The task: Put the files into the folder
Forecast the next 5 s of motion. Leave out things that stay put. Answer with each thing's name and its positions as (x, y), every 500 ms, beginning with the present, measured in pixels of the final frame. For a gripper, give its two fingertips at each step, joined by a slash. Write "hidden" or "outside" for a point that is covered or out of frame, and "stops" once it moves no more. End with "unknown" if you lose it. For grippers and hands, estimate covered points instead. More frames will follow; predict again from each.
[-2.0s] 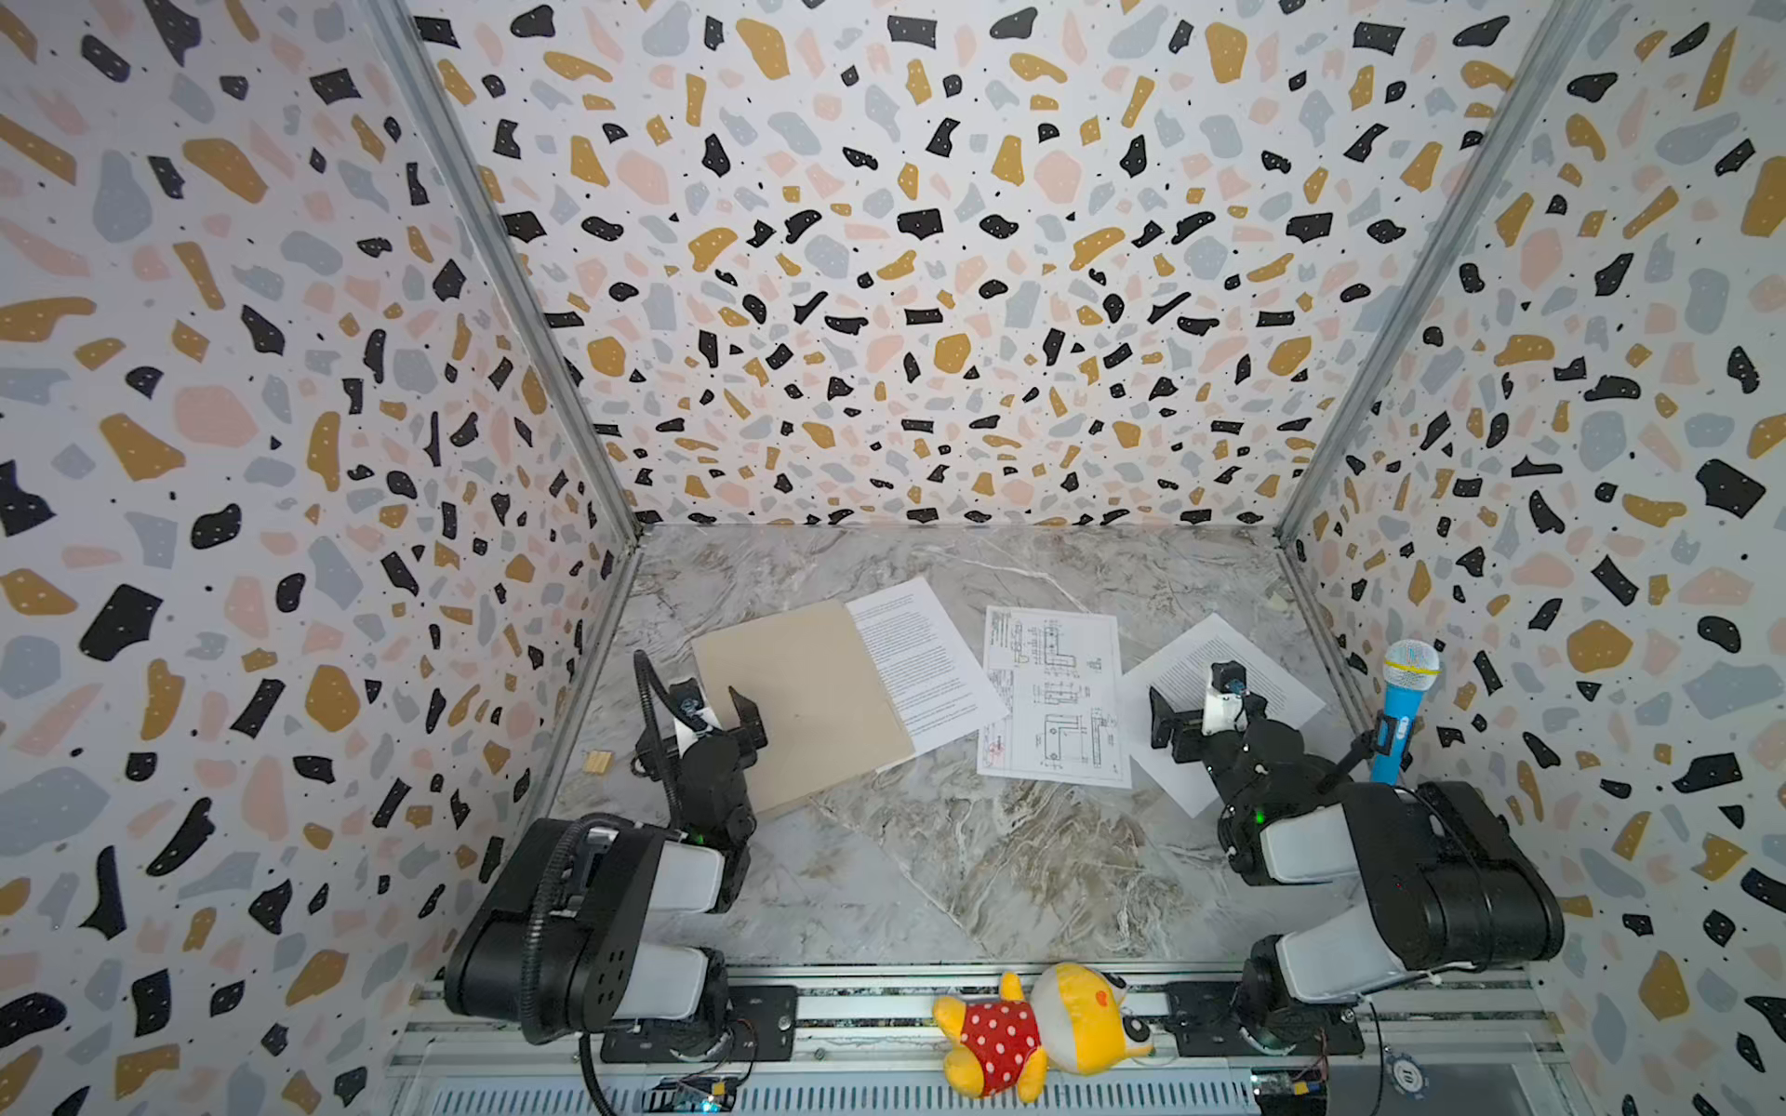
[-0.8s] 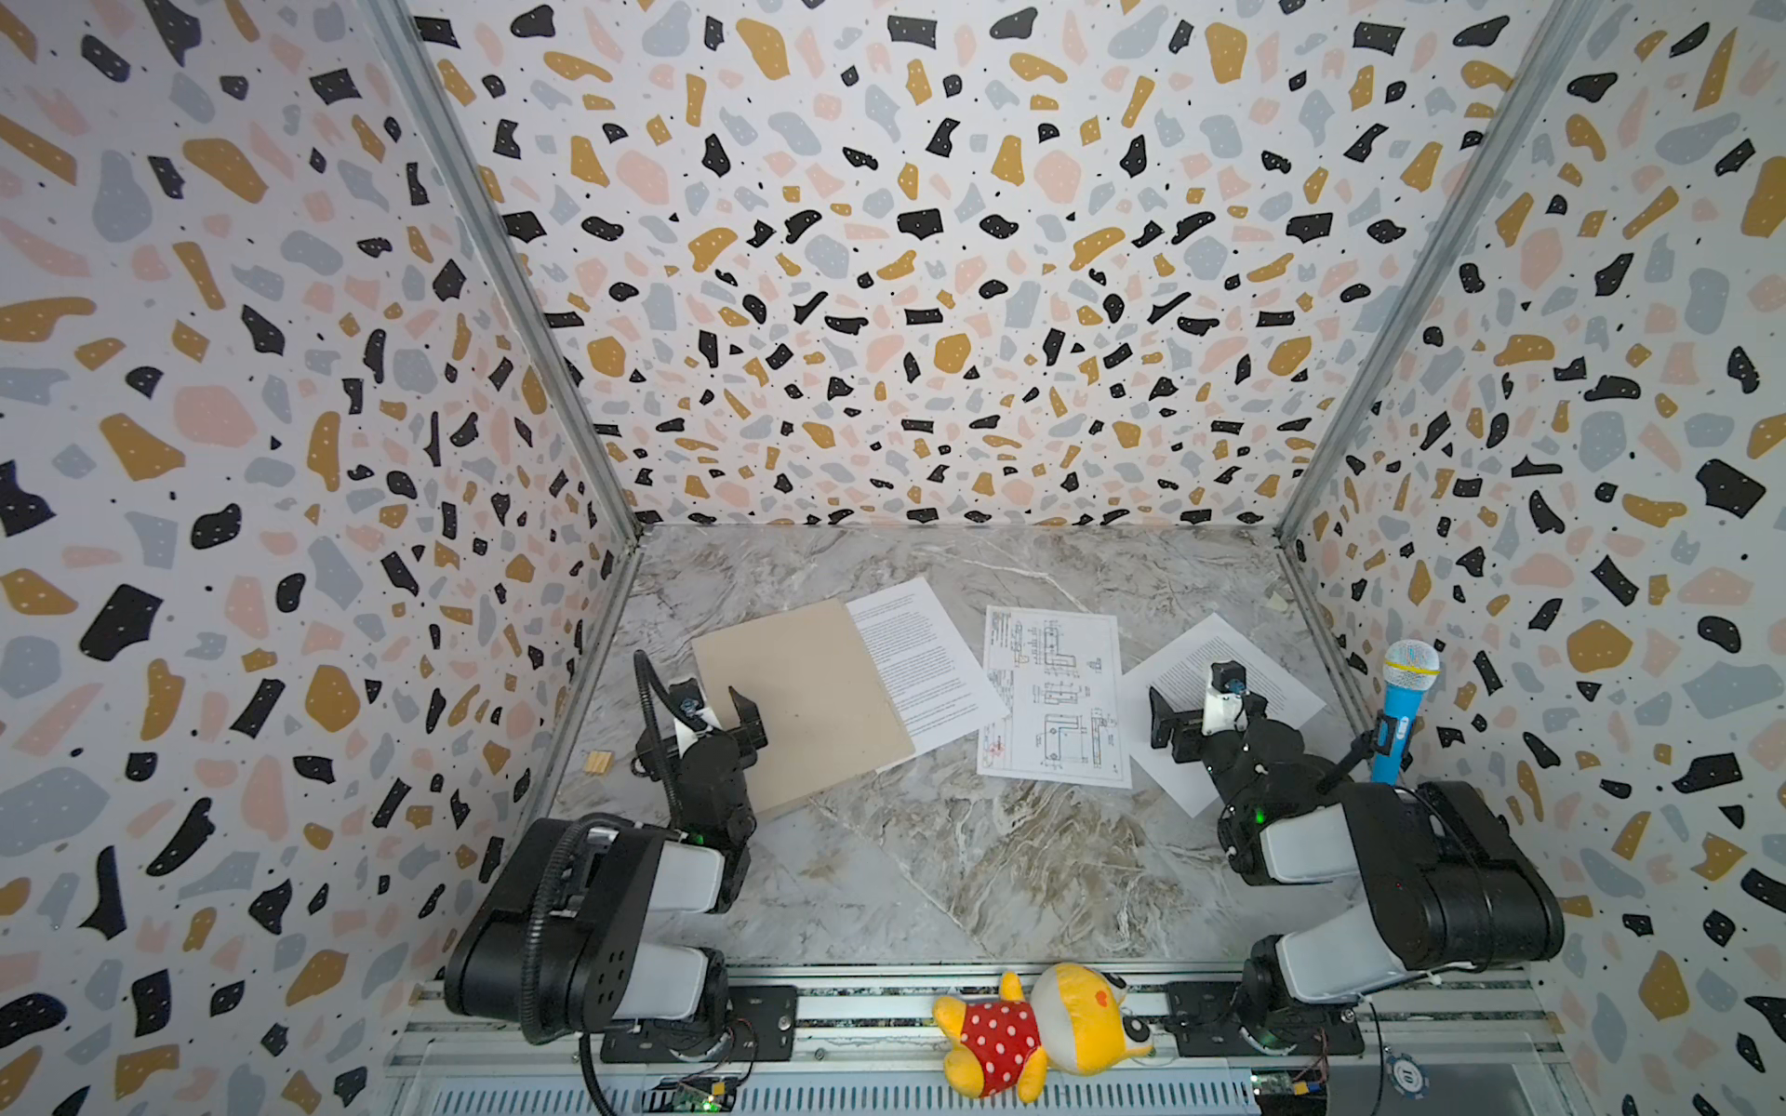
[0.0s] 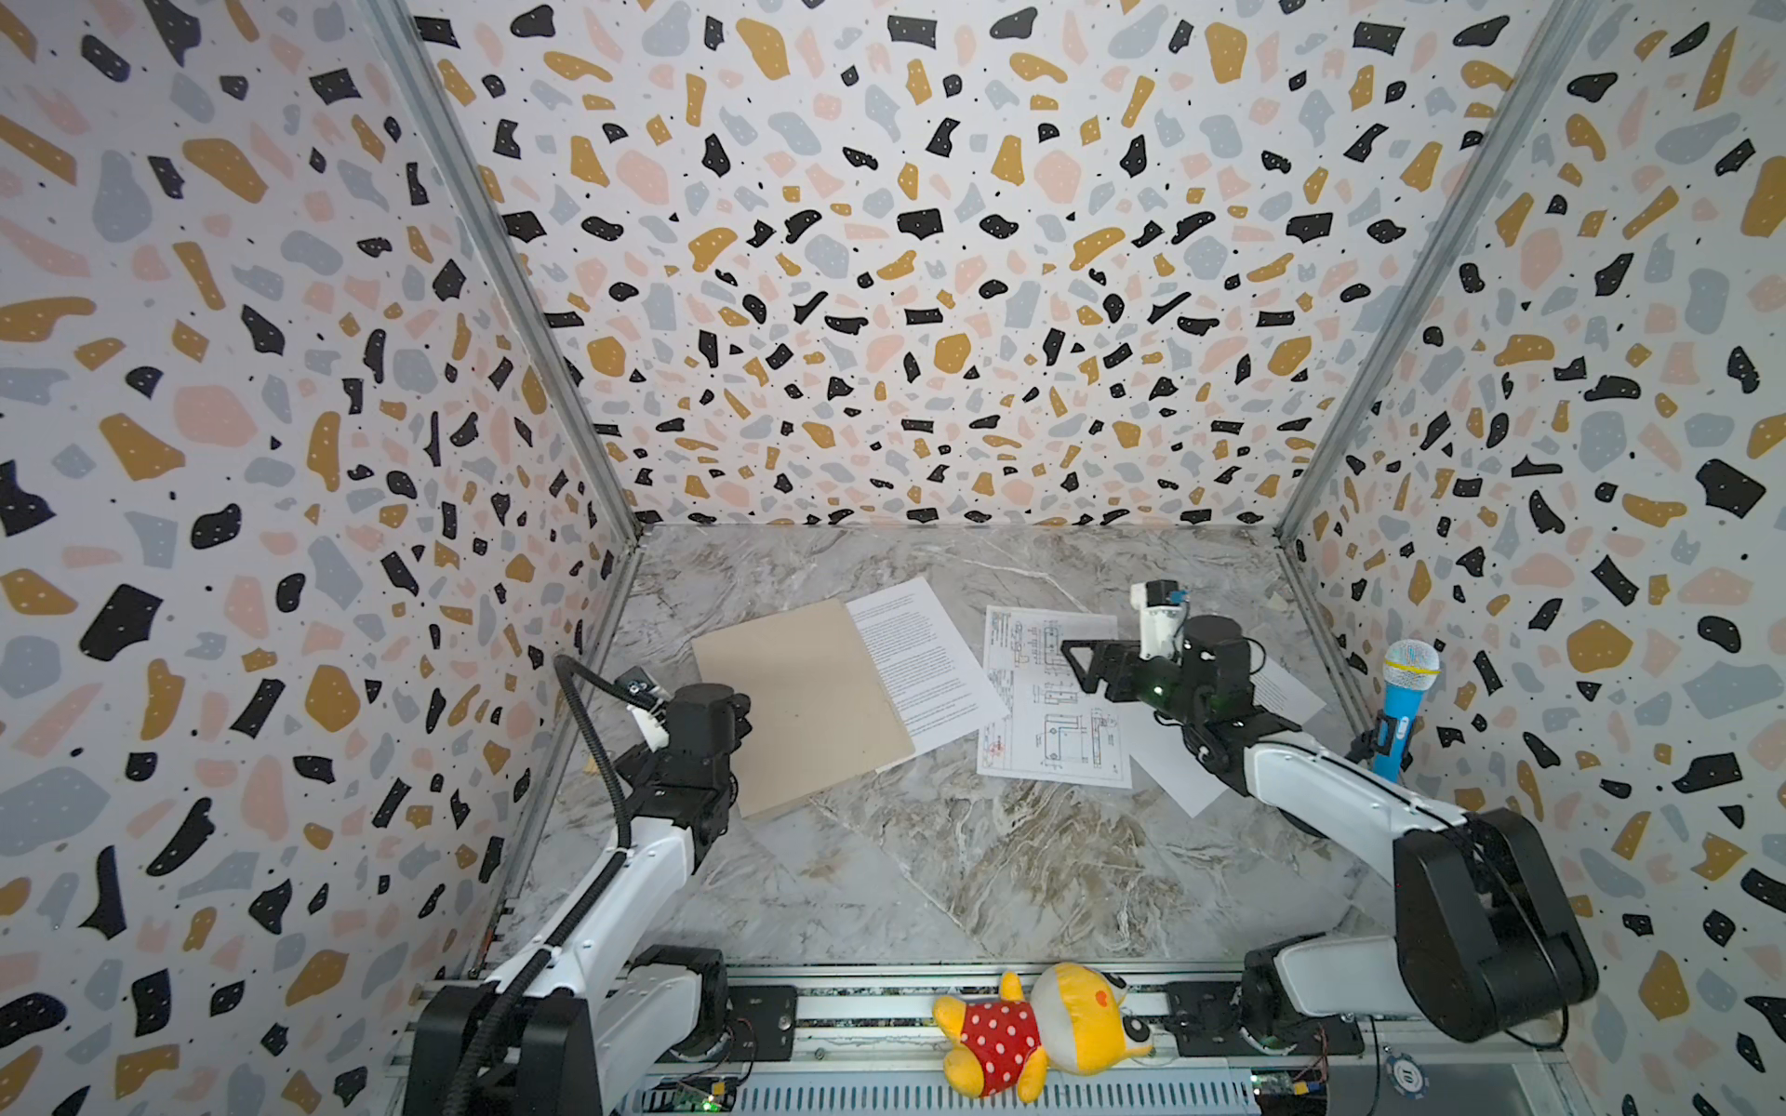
beige folder: (801, 700) (801, 700) (801, 700) (801, 700) (803, 699) (812, 695) (835, 684) (851, 678) stops
robot's left gripper: (643, 742)/(705, 696) (677, 764)/(737, 721) (700, 760)/(760, 724) (710, 750)/(771, 720) (720, 743)/(775, 717) (738, 730)/(789, 710) (769, 712)/(818, 700) (775, 711)/(824, 697) stops
robot's right gripper: (1067, 644)/(1111, 645) (958, 662)/(989, 662) (921, 697)/(945, 700) stops

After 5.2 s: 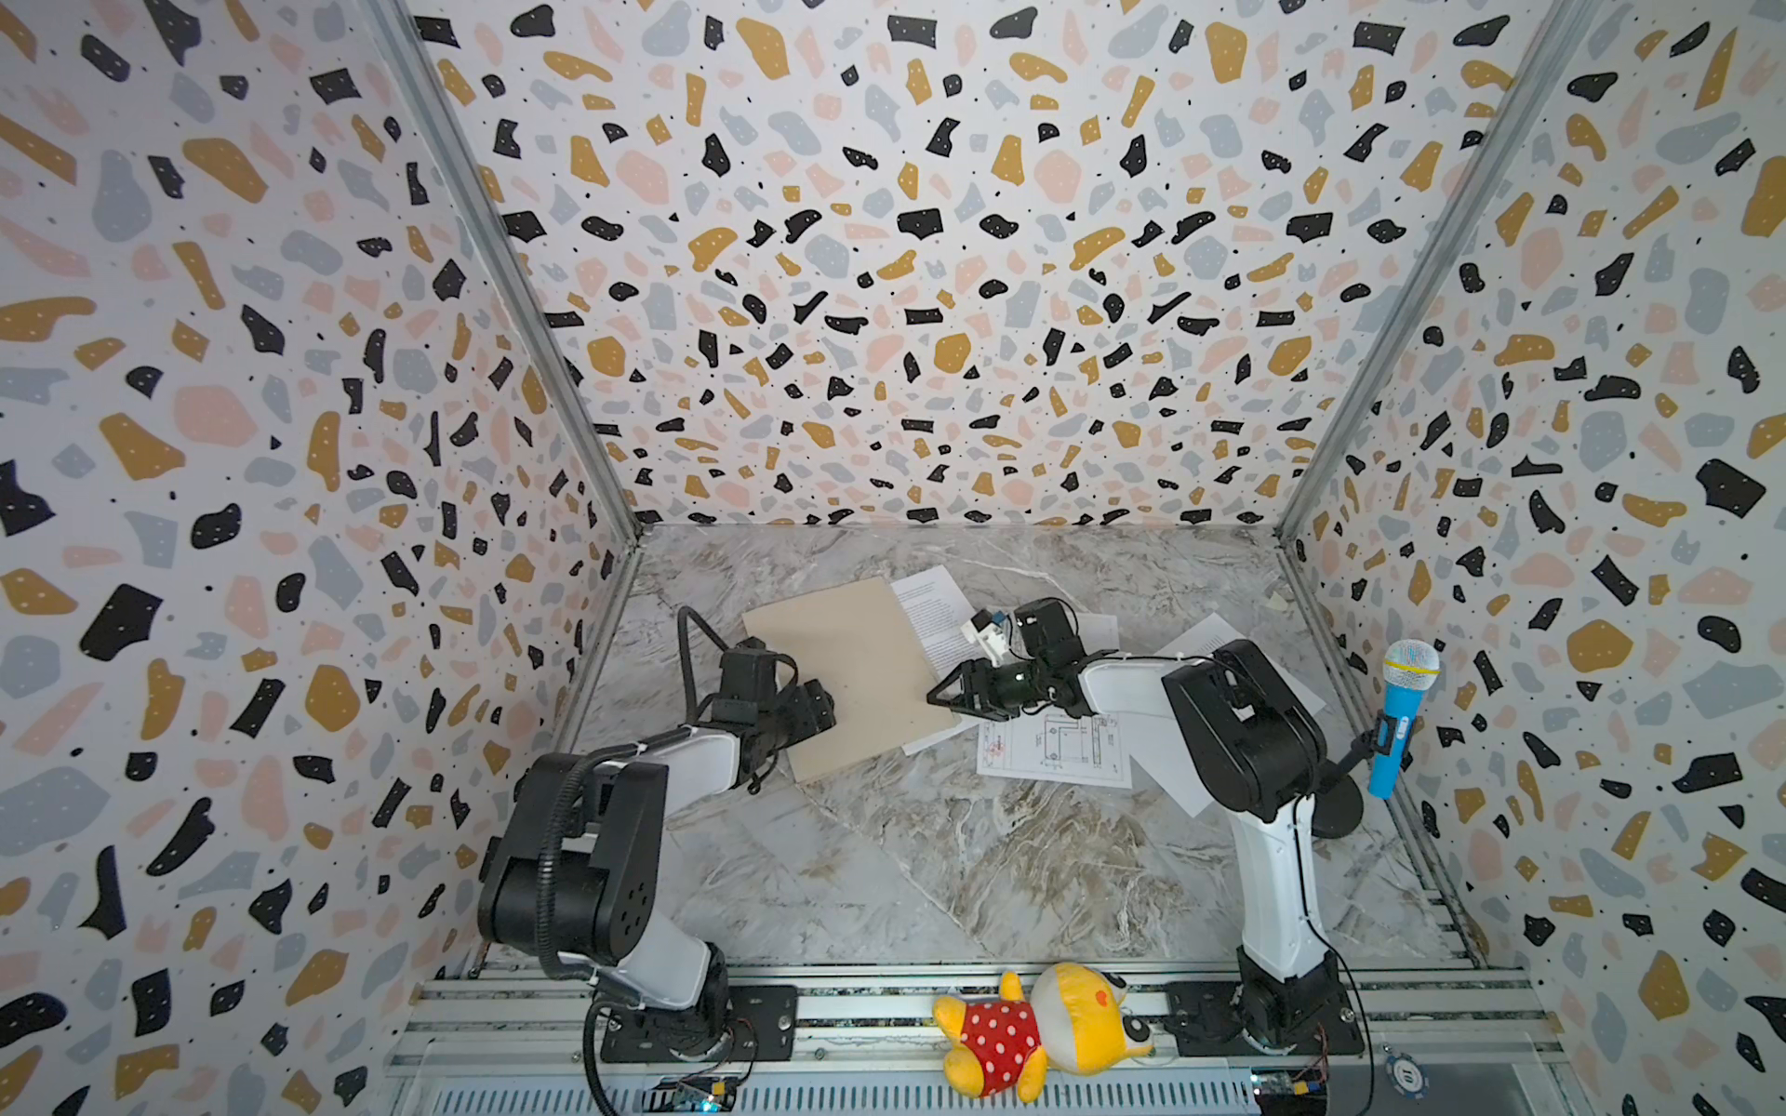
beige folder: (854, 678) (858, 681) (863, 679) (865, 676) (870, 670) (879, 661) (926, 657) (982, 661) (1016, 670) stops
robot's right gripper: (927, 699)/(947, 707) (929, 704)/(947, 716) (930, 698)/(944, 712) (928, 690)/(937, 704) (927, 698)/(928, 699) (930, 677)/(931, 677) (960, 661)/(961, 661) (1012, 680)/(1013, 680) (1041, 691)/(1042, 692) (1034, 682)/(1041, 683) (999, 664)/(1033, 669)

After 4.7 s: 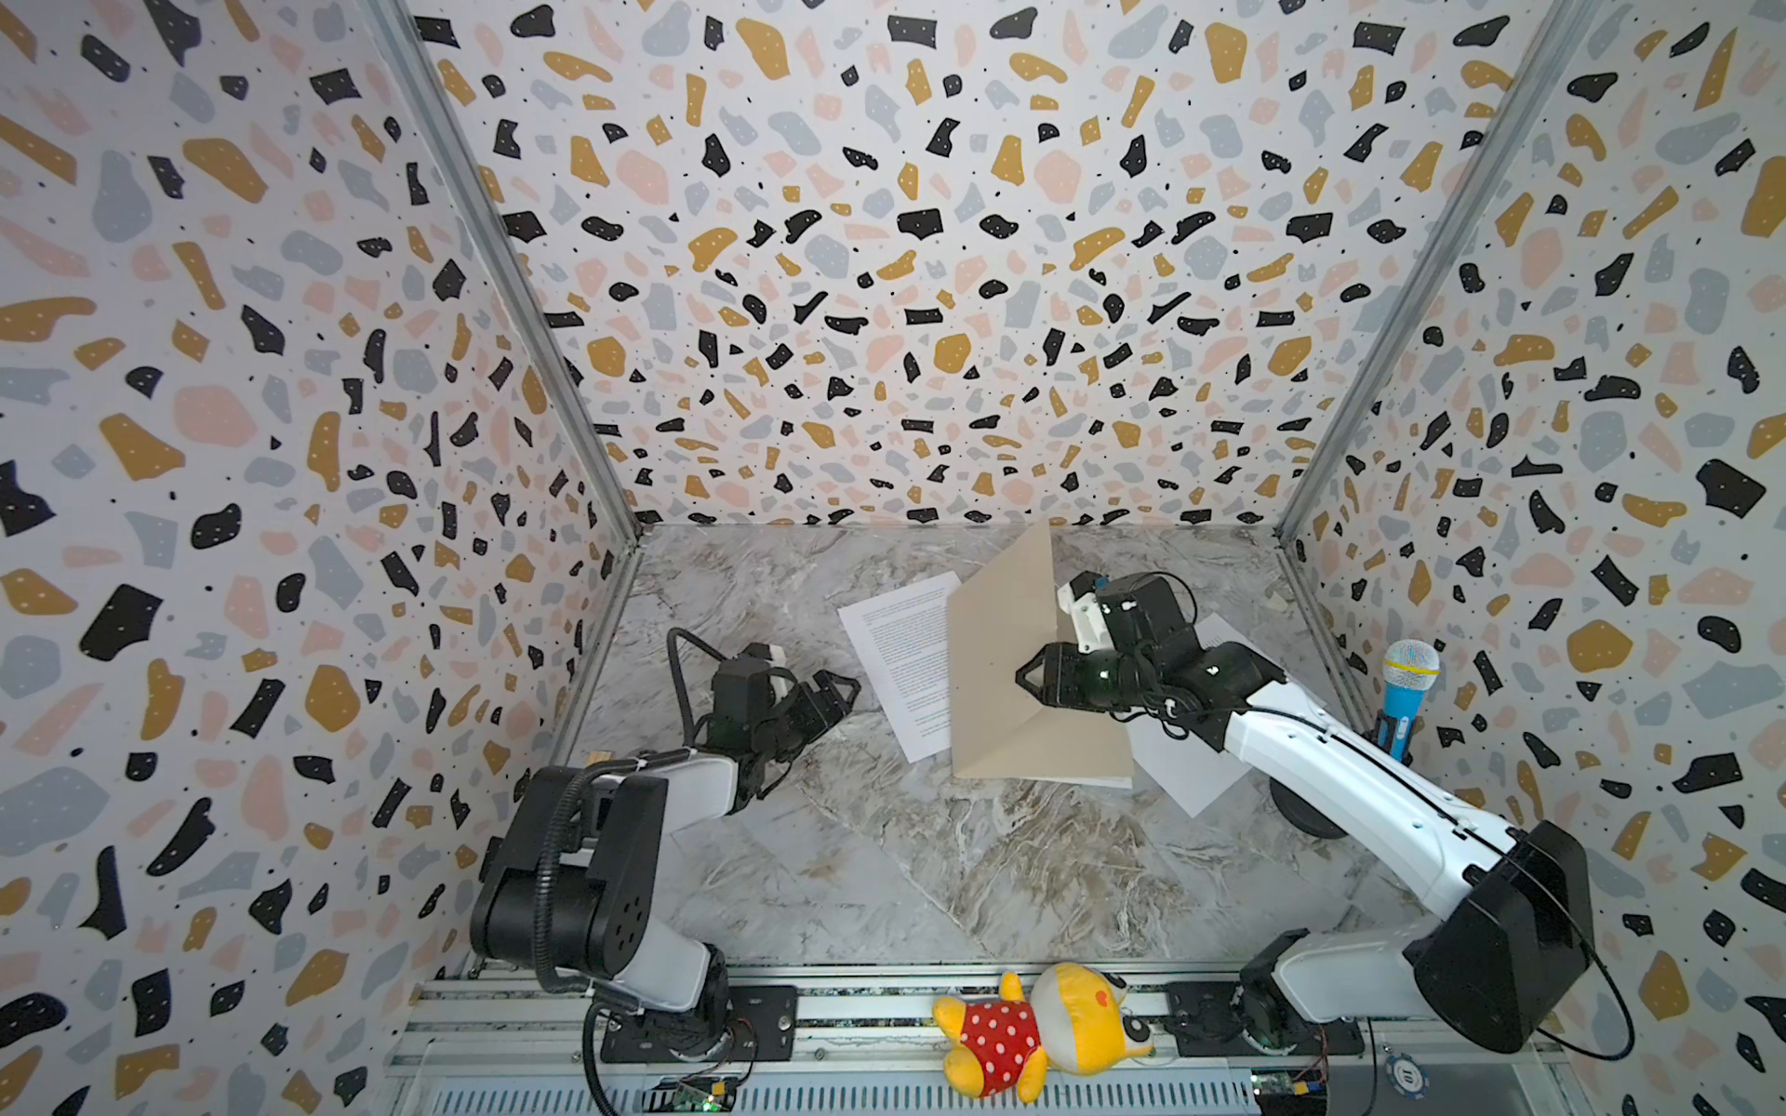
beige folder: (1030, 672) (1021, 671) (1004, 670) (977, 670) (955, 685) stops
robot's left gripper: (819, 714)/(856, 685) (817, 710)/(856, 682) (774, 694)/(816, 660) (717, 694)/(763, 653) (680, 696)/(730, 651) (698, 693)/(747, 651) (743, 677)/(791, 640) (747, 666)/(795, 631) stops
robot's right gripper: (1018, 676)/(1042, 679) (982, 652)/(1017, 655) (917, 647)/(949, 646) (830, 666)/(869, 660) (789, 685)/(832, 675) (940, 673)/(989, 670) (974, 652)/(1008, 648) (966, 632)/(990, 628) (956, 646)/(978, 641) stops

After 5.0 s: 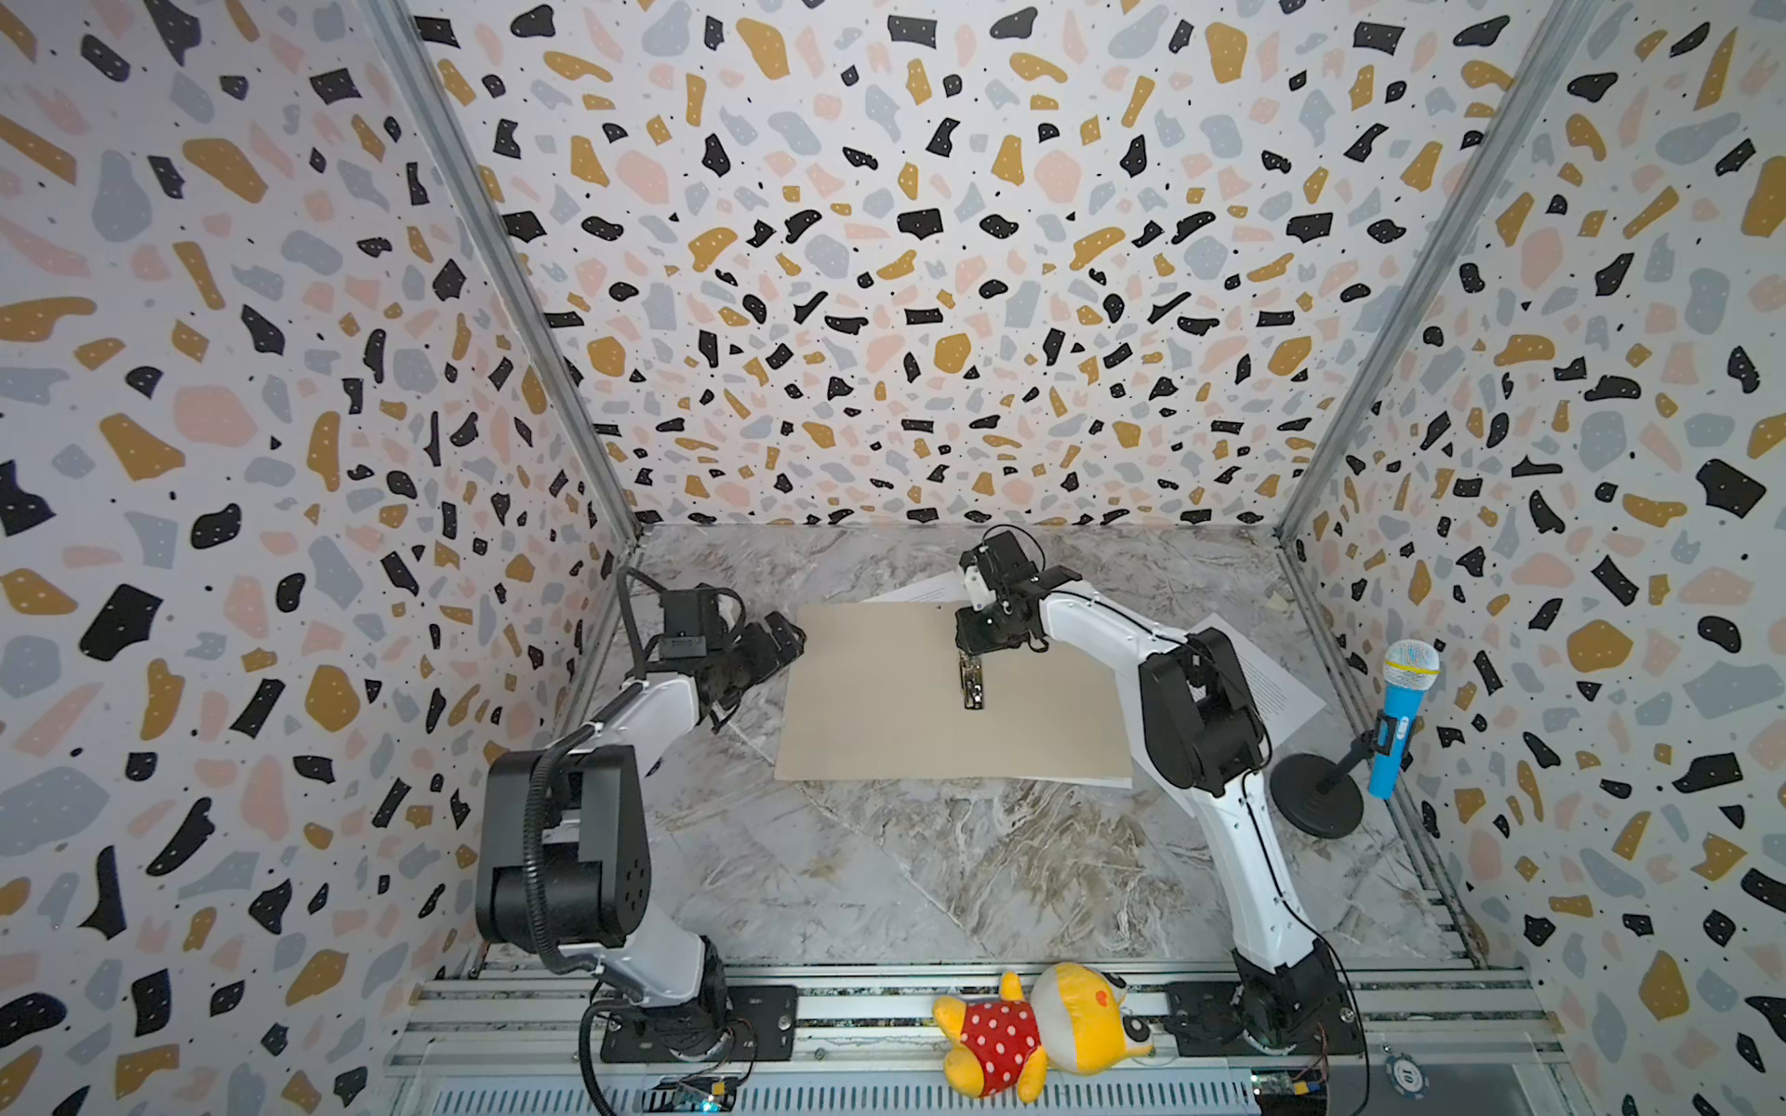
beige folder: (954, 689) (953, 697) (952, 704) (949, 733) stops
white sheet with printed text: (932, 664) (931, 669) (930, 674) (925, 695) stops
robot's left gripper: (754, 666)/(802, 633) (754, 666)/(802, 633) (755, 666)/(802, 633) (756, 642)/(802, 609) (813, 626)/(859, 601) (822, 651)/(868, 630) (829, 644)/(872, 624) (813, 603)/(857, 587) (810, 623)/(851, 612) (811, 643)/(851, 633) (811, 650)/(850, 641)
robot's right gripper: (957, 642)/(976, 638) (944, 651)/(958, 646) (944, 662)/(954, 657) (943, 698)/(953, 693) (948, 635)/(987, 623) (936, 617)/(971, 608) (931, 630)/(962, 627) stops

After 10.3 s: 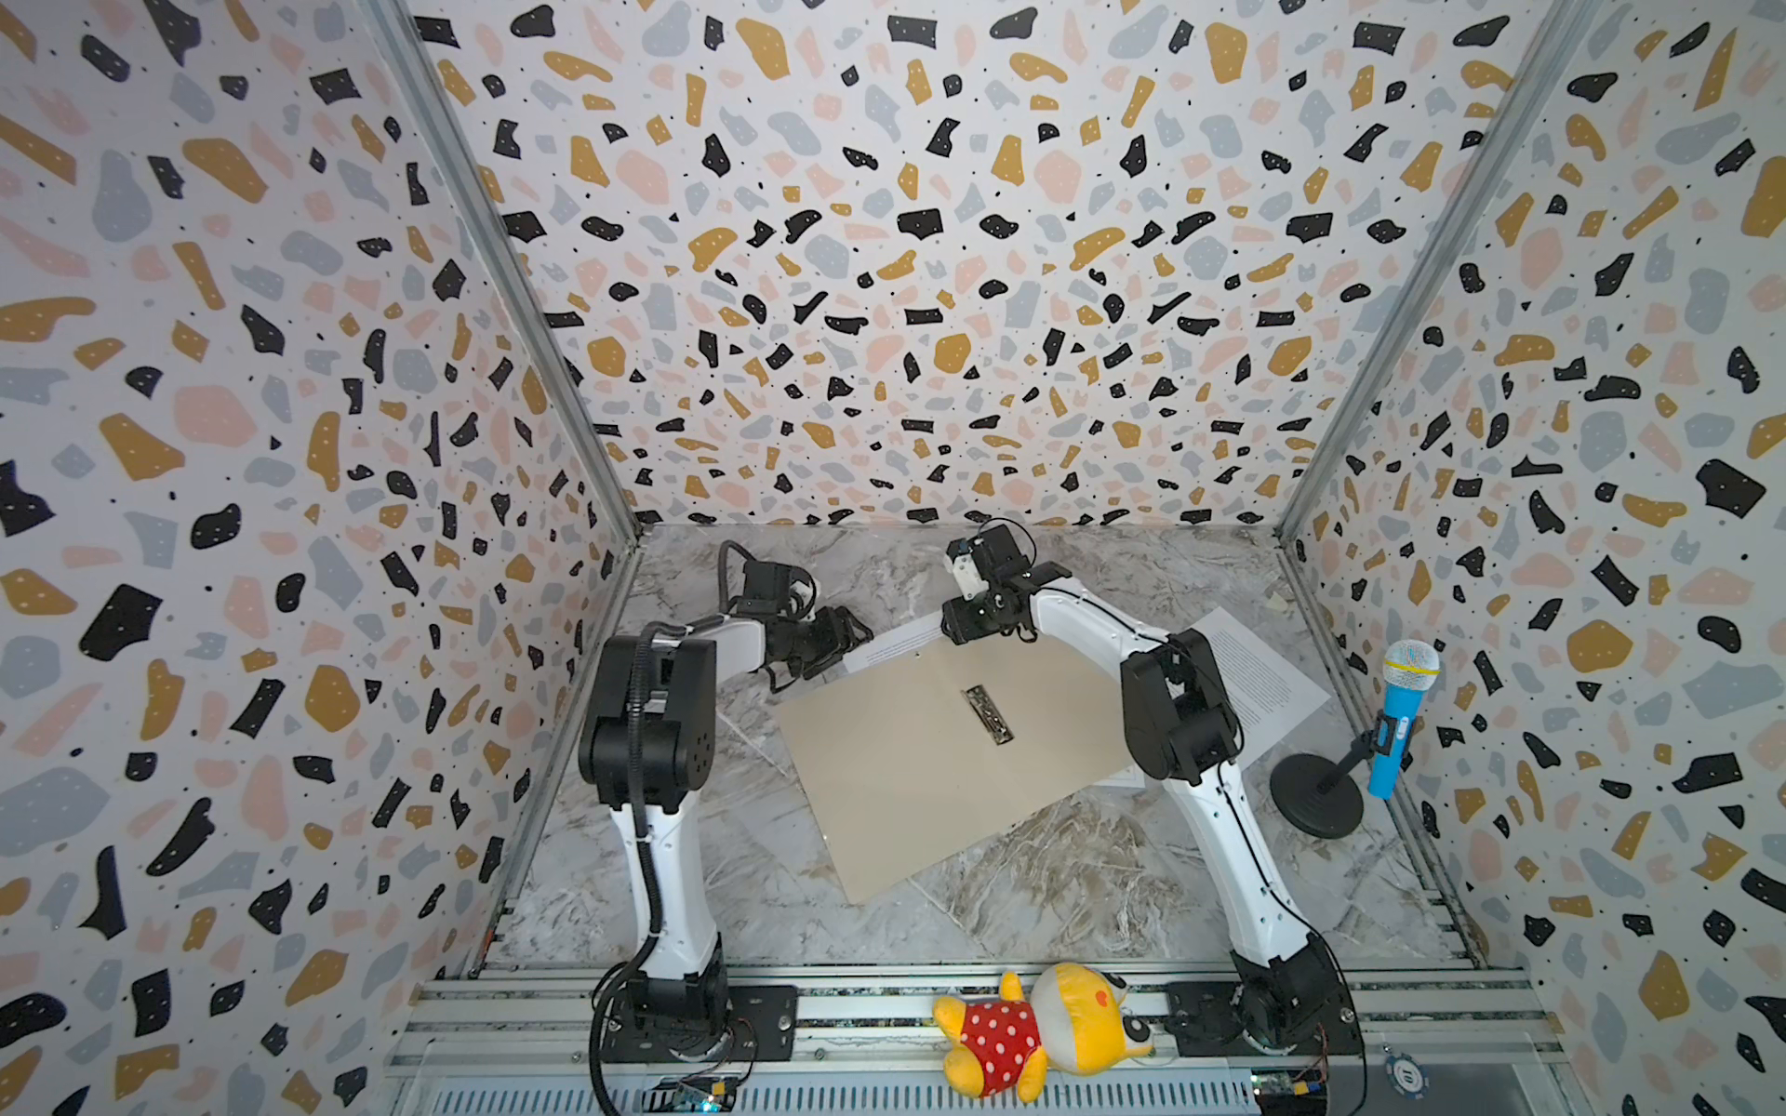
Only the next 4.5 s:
beige folder: (968, 725) (968, 725) (970, 728) (977, 737) (977, 737) (975, 737) (968, 739) (952, 743) (937, 747) (928, 748)
robot's right gripper: (943, 630)/(969, 622) (945, 624)/(980, 617) (955, 619)/(993, 613) (1027, 627)/(1077, 627) (1065, 643)/(1115, 647) (1086, 676)/(1134, 684) (1082, 679)/(1124, 688) (1074, 675)/(1111, 685) (1068, 680)/(1092, 688) (1072, 680)/(1086, 686)

